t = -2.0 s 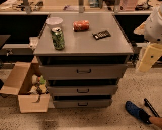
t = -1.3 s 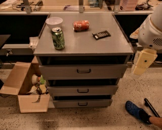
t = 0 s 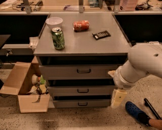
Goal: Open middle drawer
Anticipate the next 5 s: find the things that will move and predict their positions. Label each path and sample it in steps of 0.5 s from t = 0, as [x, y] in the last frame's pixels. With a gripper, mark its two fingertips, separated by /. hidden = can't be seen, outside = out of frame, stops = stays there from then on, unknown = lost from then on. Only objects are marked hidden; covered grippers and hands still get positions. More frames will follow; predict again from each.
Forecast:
robot gripper: [108, 73]/[113, 107] [106, 82]/[110, 113] [104, 90]/[108, 117] [102, 90]/[107, 117] [99, 87]/[105, 113] [96, 83]/[102, 107] [95, 81]/[99, 104] [95, 83]/[98, 105] [95, 84]/[97, 107] [96, 85]/[97, 103] [97, 88]/[97, 99]

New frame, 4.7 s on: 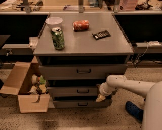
gray drawer with black handle: [83, 89] [83, 91] [83, 92] [83, 93] [83, 93] [83, 93] [83, 93] [83, 93] [83, 94] [83, 94] [83, 95]
robot gripper: [96, 85]/[97, 101] [97, 90]/[97, 98] [97, 92]/[97, 97] [97, 93]/[97, 98] [97, 90]/[98, 102] [97, 86]/[99, 108] [96, 87]/[100, 110] [95, 90]/[99, 111] [96, 93]/[98, 108] [96, 96]/[97, 105] [96, 98]/[97, 105]

